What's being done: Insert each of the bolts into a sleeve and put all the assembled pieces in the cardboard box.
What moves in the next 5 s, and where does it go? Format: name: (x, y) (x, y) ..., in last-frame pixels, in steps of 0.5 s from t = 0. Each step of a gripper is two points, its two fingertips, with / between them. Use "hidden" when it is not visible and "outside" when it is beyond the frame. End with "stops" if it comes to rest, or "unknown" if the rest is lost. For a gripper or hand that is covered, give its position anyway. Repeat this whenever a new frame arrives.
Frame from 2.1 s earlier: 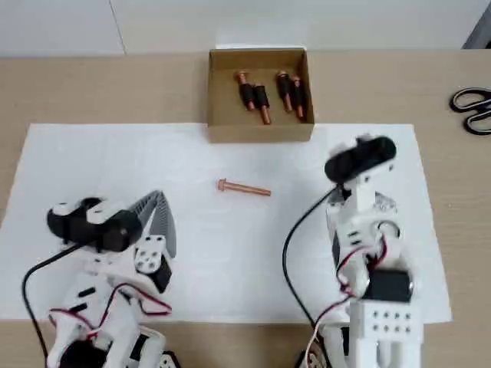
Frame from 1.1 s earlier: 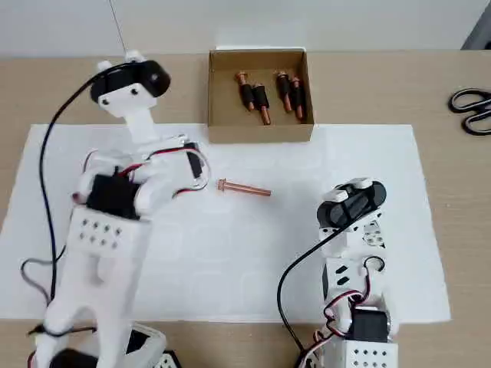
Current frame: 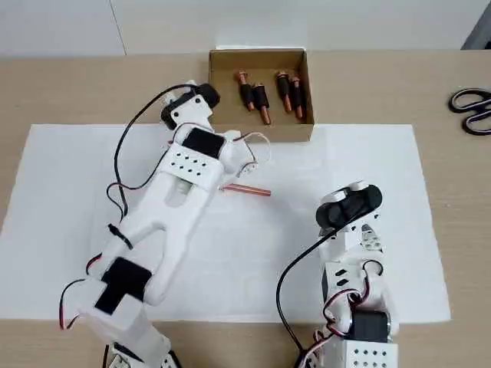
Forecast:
copper bolt: (244, 188) (244, 188) (244, 188) (244, 188) (243, 181) (239, 148) (245, 123) (267, 71) (244, 55) (149, 46) (195, 89)
left gripper: (213, 174)/(238, 167) (218, 180)/(246, 164) (225, 196)/(249, 174) (231, 197)/(246, 180) (233, 183)/(238, 175) (228, 145)/(235, 139) (237, 117)/(246, 114) (259, 77)/(270, 78) (238, 61)/(250, 63) (141, 52)/(157, 53) (187, 90)/(204, 90)
right gripper: (340, 203)/(354, 202) (340, 203)/(354, 202) (340, 203)/(354, 202) (340, 203)/(354, 202) (339, 203)/(354, 202) (327, 199)/(341, 197) (286, 180)/(302, 175) (288, 173)/(305, 169) (288, 173)/(305, 169) (287, 174)/(304, 169) (278, 177)/(296, 171)

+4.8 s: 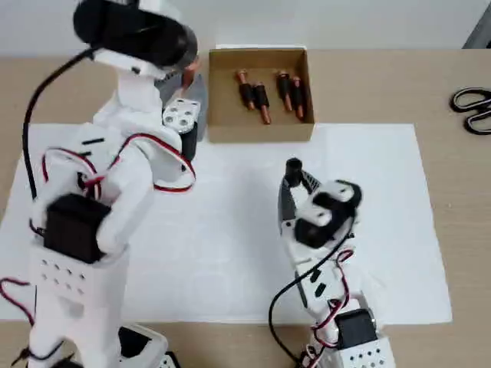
copper bolt: (189, 73) (203, 113) (239, 127) (243, 133) (252, 136) (252, 145) (248, 156) (243, 161) (252, 169) (261, 171) (283, 158)
black sleeve: (293, 172) (278, 170) (278, 167) (257, 176) (256, 176) (255, 175) (255, 176) (252, 178) (255, 177) (263, 175) (284, 161)
left gripper: (182, 74)/(197, 74) (195, 116)/(213, 114) (229, 129)/(249, 130) (234, 132)/(255, 137) (242, 136)/(264, 140) (242, 142)/(262, 147) (238, 152)/(258, 157) (228, 153)/(252, 160) (213, 144)/(253, 159) (206, 131)/(250, 148) (178, 139)/(208, 150)
right gripper: (285, 177)/(302, 172) (269, 176)/(287, 169) (269, 172)/(288, 165) (249, 182)/(265, 173) (249, 182)/(265, 173) (247, 180)/(263, 172) (248, 181)/(264, 172) (244, 182)/(260, 173) (248, 181)/(263, 172) (255, 177)/(271, 169) (276, 164)/(293, 158)

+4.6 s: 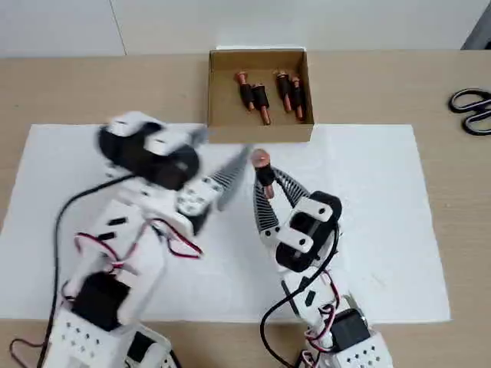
copper bolt: (263, 172) (288, 155) (313, 138) (309, 100) hidden hidden hidden hidden (270, 84) stops
black sleeve: (265, 174) (289, 158) (313, 143) (310, 107) hidden hidden hidden hidden (269, 82) stops
left gripper: (205, 129)/(249, 146) (171, 142)/(198, 152) (137, 155)/(146, 158) (130, 158)/(135, 158) (132, 158)/(138, 158) (137, 165)/(143, 165) (139, 168)/(144, 168) (141, 174)/(145, 174) (142, 182)/(147, 182) (143, 187)/(147, 188) (143, 187)/(147, 188)
right gripper: (256, 176)/(273, 168) (281, 162)/(298, 155) (305, 148)/(322, 142) (293, 94)/(309, 89) (275, 72)/(288, 68) (265, 80)/(283, 74) (263, 81)/(294, 69) (260, 82)/(288, 74) (286, 85)/(307, 80) (317, 108)/(332, 104) (329, 146)/(345, 143)

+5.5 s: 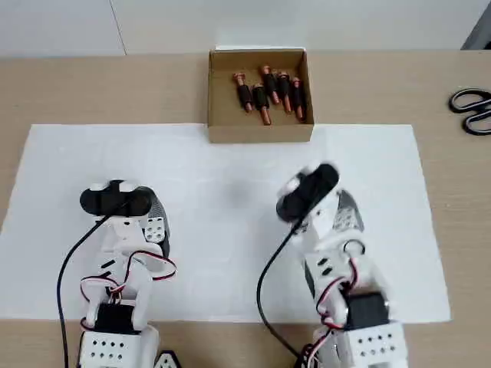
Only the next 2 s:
right gripper: (316, 190)/(342, 189) (302, 217)/(311, 214) stops

